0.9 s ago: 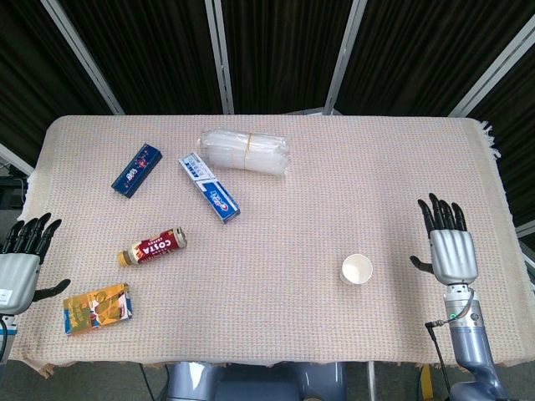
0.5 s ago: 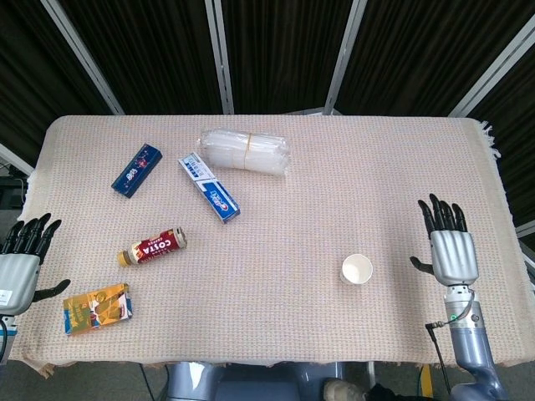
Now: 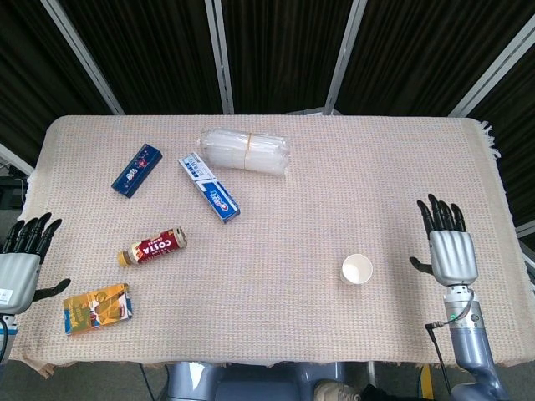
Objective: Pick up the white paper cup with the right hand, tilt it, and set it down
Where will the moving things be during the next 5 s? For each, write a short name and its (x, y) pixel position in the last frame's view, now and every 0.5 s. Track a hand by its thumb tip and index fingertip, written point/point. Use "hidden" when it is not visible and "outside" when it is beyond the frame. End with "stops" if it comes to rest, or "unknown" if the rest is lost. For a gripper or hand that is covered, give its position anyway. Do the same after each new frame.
white paper cup: (356, 269) (356, 269) (356, 269) (356, 269) (355, 271) (342, 264) (340, 254) (357, 249) (363, 249) stops
right robot hand: (410, 258)/(418, 201) (381, 289)/(378, 229) (367, 290)/(361, 236) (358, 290)/(351, 245) (352, 287)/(349, 256) (339, 278)/(339, 250) (338, 266)/(340, 239) (360, 261)/(362, 230) (363, 264)/(362, 223) (356, 262)/(353, 229) (357, 263)/(354, 235)

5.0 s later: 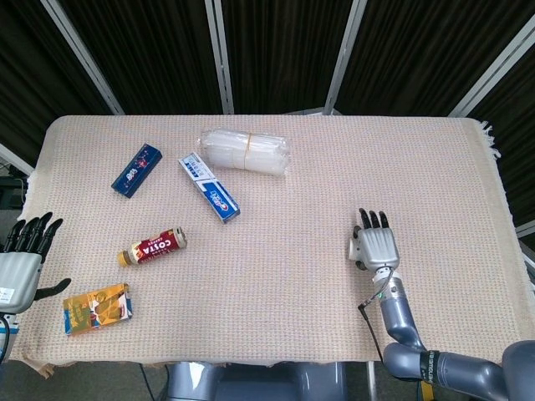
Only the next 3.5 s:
white paper cup: (364, 249) (353, 243) (345, 226) (338, 235) (342, 242) (351, 245) (355, 246) (355, 246)
right robot hand: (357, 263)/(354, 235) (346, 254)/(347, 229) (333, 234)/(345, 210) (325, 240)/(338, 218) (329, 246)/(343, 225) (339, 251)/(356, 223) (354, 249)/(381, 205) (387, 235)/(415, 180)

